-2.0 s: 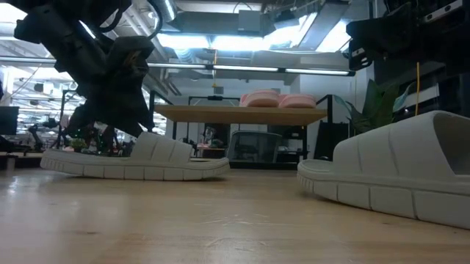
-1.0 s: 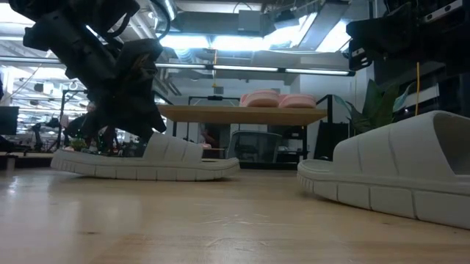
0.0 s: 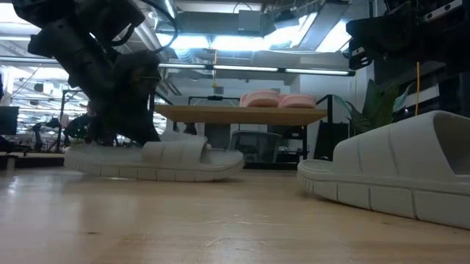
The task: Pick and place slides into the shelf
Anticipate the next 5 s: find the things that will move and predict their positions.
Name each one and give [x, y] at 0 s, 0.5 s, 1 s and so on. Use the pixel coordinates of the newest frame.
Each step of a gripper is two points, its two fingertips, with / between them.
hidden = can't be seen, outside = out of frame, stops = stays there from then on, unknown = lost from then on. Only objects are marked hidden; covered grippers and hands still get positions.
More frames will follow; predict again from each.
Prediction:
white slide sandal: [156, 161] [154, 152] [101, 148] [66, 131] [26, 110] [28, 115] [46, 125] [72, 126] [98, 127] [91, 140] [85, 152]
robot's left gripper: [156, 148]/[156, 148] [142, 126]/[142, 126] [107, 116]/[107, 116] [50, 90]/[50, 90] [2, 67]/[2, 67] outside [32, 83]/[32, 83] [59, 89]/[59, 89] [86, 90]/[86, 90] [94, 91]/[77, 88] [92, 75]/[70, 69]
robot's right gripper: [350, 24]/[348, 25] [350, 24]/[348, 25] [350, 24]/[348, 25] [350, 24]/[348, 25] [348, 23]/[346, 25] [339, 28]/[338, 29] stops

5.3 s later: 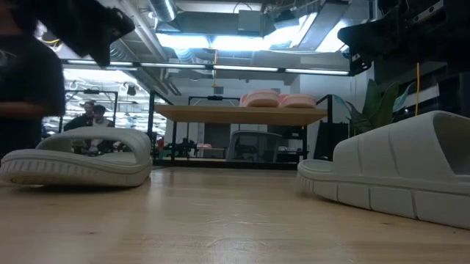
robot's left gripper: [104, 66]/[85, 58] [116, 21]/[100, 9] [108, 49]/[96, 47] [101, 87]/[89, 93] [92, 107]/[78, 115] [95, 107]/[82, 115] [108, 110]/[98, 117] [103, 129]/[92, 143] [110, 129]/[101, 142] [105, 140]/[97, 154] [94, 149]/[94, 150]
robot's right gripper: [340, 31]/[338, 33] [340, 34]/[339, 35] [340, 39]/[339, 41] stops

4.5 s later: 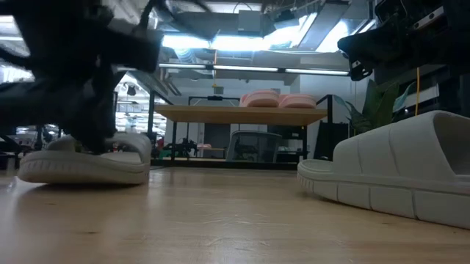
white slide sandal: [87, 161] [84, 161] [86, 144] [102, 104] [130, 81] [183, 34] [201, 16] [206, 13] [206, 27] [206, 46] [208, 60]
robot's left gripper: [108, 138]/[99, 151] [94, 149]/[94, 150] [102, 118]/[102, 118] [117, 77]/[117, 77] [138, 48]/[138, 48] outside outside outside [200, 5]/[200, 5] [206, 21]/[206, 21] [208, 38]/[208, 38]
robot's right gripper: [340, 41]/[339, 43] [340, 41]/[339, 43] [340, 41]/[339, 43] [340, 41]/[339, 43] [340, 41]/[339, 43] [346, 35]/[344, 36] [349, 30]/[348, 32] [387, 9]/[384, 11] stops

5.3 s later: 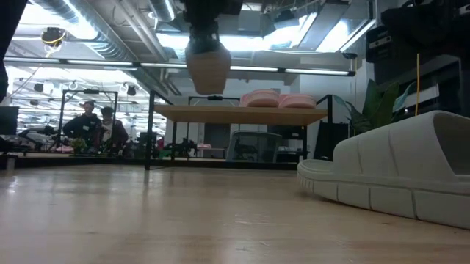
white slide sandal: [209, 67] [211, 72] [212, 79] [215, 82] [218, 87] [221, 90] [223, 92] stops
robot's left gripper: [210, 44]/[210, 44] [210, 51]/[210, 51] [213, 56]/[213, 56] [215, 61]/[215, 61] [220, 67]/[220, 67] [225, 72]/[225, 72] [226, 76]/[226, 76] [227, 84]/[227, 84] stops

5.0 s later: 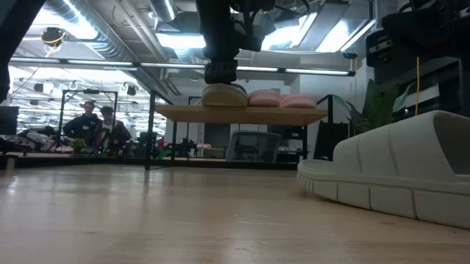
robot's left gripper: [229, 83]/[229, 86] [228, 80]/[228, 88] [228, 52]/[227, 62] [203, 5]/[203, 6] [166, 21]/[166, 23] [172, 26]/[172, 23] [174, 13]/outside [166, 3]/outside [164, 6]/outside stops
robot's right gripper: [388, 17]/[385, 19] [388, 17]/[385, 19] [388, 20]/[385, 21] [390, 20]/[388, 21] [399, 5]/[396, 7] outside outside outside outside outside outside/[460, 105]

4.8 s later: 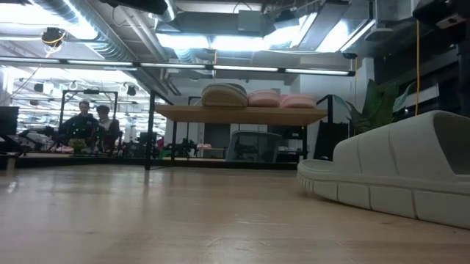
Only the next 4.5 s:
white slide sandal: [408, 171] [408, 171] [407, 173] [403, 171] [401, 171] stops
robot's left gripper: [163, 9]/outside [164, 9]/outside [161, 14]/[146, 0] [161, 14]/[146, 1] [161, 14]/[146, 1] [160, 17]/[144, 5] stops
robot's right gripper: outside outside/[440, 112] outside/[441, 153] [455, 145]/[423, 136] [457, 125]/[424, 118] outside/[450, 104] outside/[459, 124] outside/[456, 124] outside/[440, 120] [422, 141]/[399, 126]

